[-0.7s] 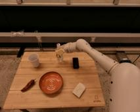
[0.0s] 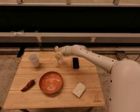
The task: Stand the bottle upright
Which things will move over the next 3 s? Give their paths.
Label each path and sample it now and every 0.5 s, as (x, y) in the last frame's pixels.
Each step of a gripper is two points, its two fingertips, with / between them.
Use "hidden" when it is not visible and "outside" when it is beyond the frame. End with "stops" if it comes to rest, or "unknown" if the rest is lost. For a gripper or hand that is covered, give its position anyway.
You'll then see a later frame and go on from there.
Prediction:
robot's right gripper: (56, 52)/(57, 52) (56, 53)/(57, 52) (54, 56)/(59, 51) (53, 58)/(61, 50) (54, 57)/(62, 49) (57, 56)/(63, 48) (61, 53)/(66, 46)

